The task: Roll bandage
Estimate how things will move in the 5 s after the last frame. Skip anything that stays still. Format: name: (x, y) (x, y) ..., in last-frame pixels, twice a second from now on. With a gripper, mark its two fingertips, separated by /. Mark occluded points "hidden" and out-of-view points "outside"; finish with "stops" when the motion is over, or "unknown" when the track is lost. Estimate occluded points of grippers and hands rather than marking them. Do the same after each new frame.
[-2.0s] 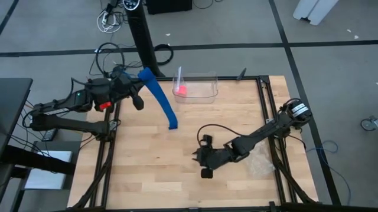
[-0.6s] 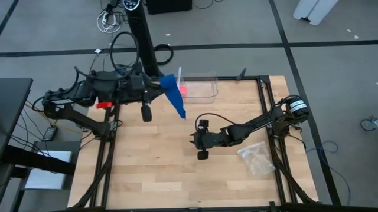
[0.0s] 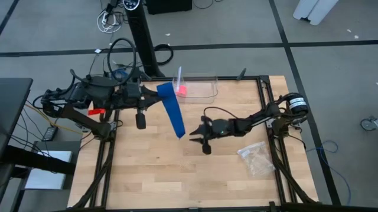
blue bandage: (171, 107) (172, 108) (172, 109) (180, 114) (189, 124) (193, 129) stops
robot's left gripper: (166, 95)/(166, 96) (167, 98)/(167, 99) (167, 98)/(167, 99) (175, 105)/(176, 106) (187, 119)/(187, 120) (192, 128)/(192, 129) (191, 130)/(191, 131) (191, 131)/(191, 132) (192, 130)/(192, 132) (192, 127)/(192, 132) (189, 128)/(188, 133)
robot's right gripper: (190, 139)/(190, 135) (190, 139)/(190, 133) (191, 140)/(190, 134) (192, 145)/(190, 139) (195, 147)/(194, 143) (202, 141)/(202, 140) (201, 132)/(201, 131) (197, 128)/(197, 127) stops

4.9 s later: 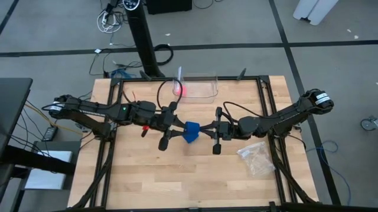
blue bandage: (191, 131) (191, 132) (192, 128) (190, 121) (188, 114) (188, 112) (188, 110) (188, 110) (189, 111) (192, 117) (196, 121)
robot's left gripper: (189, 128)/(188, 134) (190, 130)/(190, 134) (190, 126)/(190, 127) (185, 114)/(185, 114) (185, 107)/(185, 108) (185, 106)/(185, 107) (185, 105)/(185, 105) (185, 104)/(185, 105) (185, 101)/(185, 101) (183, 92)/(183, 93) (183, 91)/(184, 91)
robot's right gripper: (196, 129)/(196, 129) (196, 129)/(196, 129) (200, 132)/(200, 129) (199, 147)/(198, 142) (190, 146)/(190, 141) (192, 142)/(192, 137) (191, 139)/(191, 133) (191, 134)/(193, 128) (192, 135)/(193, 133) (198, 157)/(198, 157) (215, 163)/(215, 163)

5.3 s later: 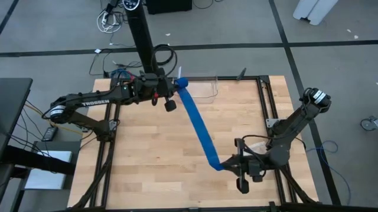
blue bandage: (197, 122) (199, 117) (202, 116) (196, 115) (185, 126) (179, 144) (177, 150) (183, 139) (184, 138) (182, 136) (179, 136)
robot's left gripper: (181, 87)/(181, 88) (183, 100)/(183, 100) (186, 123)/(186, 124) (182, 148)/(182, 149) (177, 159)/(177, 160) (177, 156)/(176, 157) (179, 147)/(179, 148) (183, 140)/(182, 141) (183, 138)/(183, 139) (181, 134)/(181, 135) (173, 118)/(173, 119)
robot's right gripper: (218, 168)/(218, 168) (229, 142)/(229, 142) (229, 109)/(229, 109) (217, 83)/(217, 83) (197, 89)/(197, 88) (198, 105)/(200, 99) (196, 137)/(196, 131) (188, 145)/(188, 136) (185, 150)/(184, 140) (183, 150)/(183, 147) (189, 167)/(189, 166)

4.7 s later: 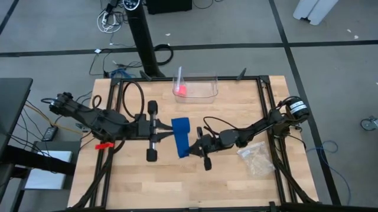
blue bandage: (181, 135) (178, 137) (183, 135) (187, 133) (191, 131) (190, 142) (189, 153) (188, 160) (189, 153) (191, 145) (192, 139)
robot's left gripper: (179, 129)/(179, 130) (169, 115)/(169, 116) (163, 116)/(163, 117) (177, 136)/(177, 137) (183, 149)/(183, 150) (186, 154)/(185, 155) (185, 162)/(185, 163) (187, 160)/(187, 161) (189, 151)/(189, 152) (190, 146)/(190, 147) (191, 141)/(191, 142)
robot's right gripper: (184, 153)/(184, 152) (193, 173)/(193, 172) (200, 167)/(200, 167) (203, 132)/(203, 132) (197, 111)/(197, 110) (193, 112)/(193, 107) (191, 115)/(191, 110) (195, 133)/(194, 126) (203, 155)/(202, 145) (201, 159)/(201, 150) (199, 154)/(200, 148)

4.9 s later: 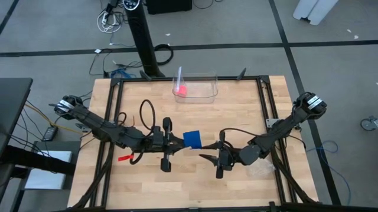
robot's left gripper: (191, 142)/(191, 143) (191, 142)/(191, 143) (191, 143)/(191, 144) (191, 144)/(191, 145) (190, 146)/(190, 147) (189, 156)/(189, 156) (188, 160)/(188, 161) (191, 163)/(190, 164) (194, 152)/(193, 153) (193, 141)/(193, 142) (191, 138)/(191, 139)
robot's right gripper: (200, 155)/(200, 148) (201, 153)/(202, 145) (199, 150)/(201, 139) (201, 151)/(204, 139) (195, 150)/(196, 142) (197, 133)/(197, 133) (201, 111)/(201, 111) (200, 100)/(200, 100) (196, 134)/(196, 134) (200, 156)/(200, 156) (200, 158)/(200, 158)

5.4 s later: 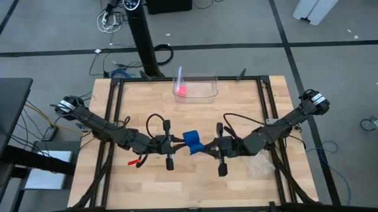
blue bandage: (193, 141) (190, 141) (191, 142) (192, 143) (193, 144) (193, 147) (192, 148) (190, 155) (192, 157) (196, 144) (197, 141)
robot's left gripper: (190, 141)/(190, 142) (189, 146)/(189, 147) (189, 149)/(189, 150) (192, 152)/(192, 153) (192, 152)/(192, 153) (191, 155)/(191, 156) (190, 155)/(189, 156) (187, 160)/(187, 161) (189, 163)/(188, 164) (195, 144)/(195, 145) (196, 145)/(197, 146)
robot's right gripper: (197, 149)/(197, 149) (193, 139)/(193, 135) (192, 140)/(193, 132) (191, 139)/(191, 131) (191, 140)/(192, 131) (192, 144)/(193, 136) (192, 143)/(193, 138) (189, 128)/(192, 126) (199, 141)/(198, 133) (202, 144)/(203, 137) (204, 143)/(204, 139)

